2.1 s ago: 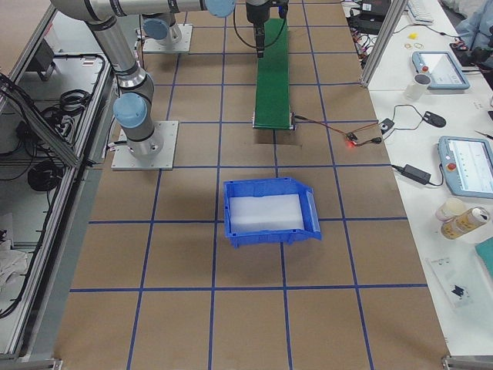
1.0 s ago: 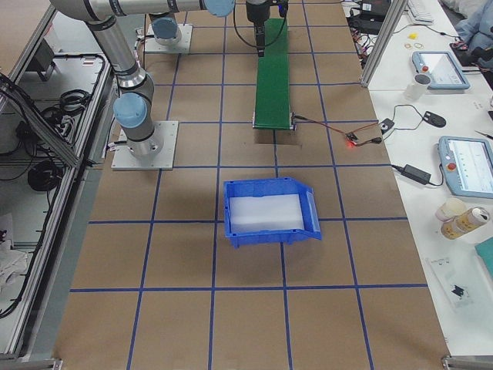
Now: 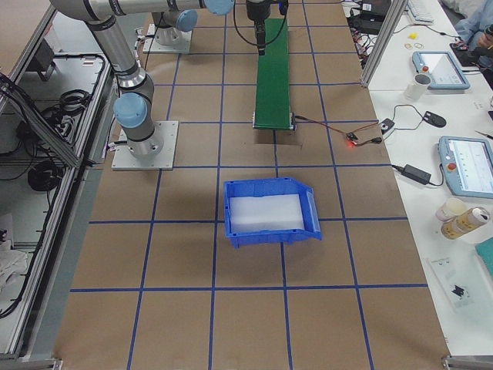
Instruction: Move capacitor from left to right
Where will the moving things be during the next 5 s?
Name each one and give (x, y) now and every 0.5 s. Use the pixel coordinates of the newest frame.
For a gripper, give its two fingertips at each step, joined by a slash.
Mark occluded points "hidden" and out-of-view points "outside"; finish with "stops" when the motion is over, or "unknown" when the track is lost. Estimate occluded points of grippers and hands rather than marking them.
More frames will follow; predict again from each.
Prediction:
robot's left gripper: outside outside outside outside/(239, 1) outside outside (268, 1)/(266, 4) (273, 11)/(272, 14) (273, 16)/(273, 19) stops
robot's right gripper: (261, 40)/(262, 55) (261, 41)/(262, 56) (260, 40)/(261, 55) (260, 40)/(261, 55) (260, 40)/(261, 55) (260, 40)/(261, 55) (260, 42)/(262, 57) (262, 43)/(265, 57) (268, 62)/(270, 77) (271, 82)/(274, 96) (271, 86)/(274, 101)

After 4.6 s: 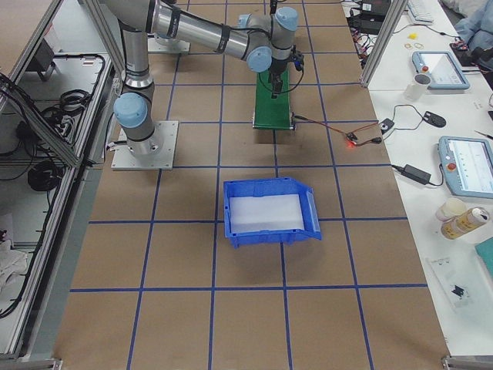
robot's left gripper: (272, 17)/(272, 20) (269, 11)/(269, 19) (264, 3)/(264, 11) outside/(262, 4) outside/(262, 3) outside/(264, 3) outside/(264, 2) outside/(264, 2) outside/(262, 3) outside/(259, 3) outside/(258, 3)
robot's right gripper: (270, 84)/(274, 98) (272, 85)/(275, 101) (274, 85)/(276, 103) (274, 85)/(275, 103) (274, 87)/(276, 104) (275, 90)/(277, 107) (274, 93)/(275, 109) stops

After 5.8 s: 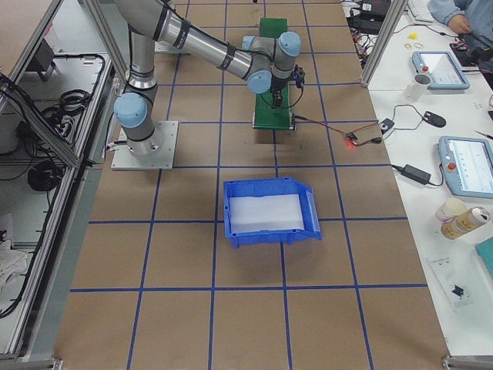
small dark capacitor: hidden hidden hidden hidden (270, 93) (273, 96) (276, 98) (279, 101) (278, 142) (278, 183) (273, 203)
robot's right gripper: (272, 93)/(274, 108) (272, 93)/(273, 108) (272, 91)/(272, 106) (271, 85)/(270, 99) (271, 87)/(271, 100) (272, 94)/(272, 106) (272, 101)/(272, 106) (281, 100)/(281, 105) (287, 128)/(290, 133) (279, 180)/(283, 187) (274, 206)/(277, 213)

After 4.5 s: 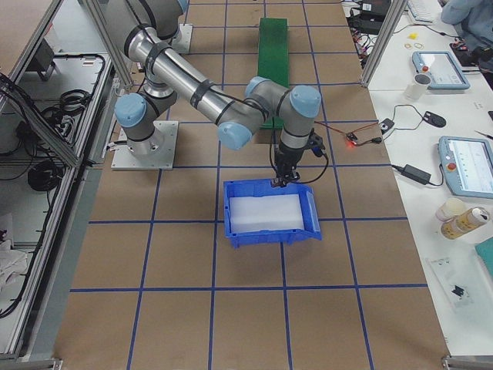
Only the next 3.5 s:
small dark capacitor: (278, 183) (273, 203) (270, 213) stops
robot's left gripper: outside/(255, 2) outside/(255, 2) outside/(255, 2) outside/(255, 2) outside/(255, 2) outside/(256, 1) outside outside
robot's right gripper: (279, 180)/(283, 187) (274, 206)/(277, 213) (271, 211)/(273, 219) (272, 203)/(278, 219) (264, 171)/(275, 192) (269, 115)/(278, 134) (274, 61)/(279, 77) (270, 48)/(274, 63)

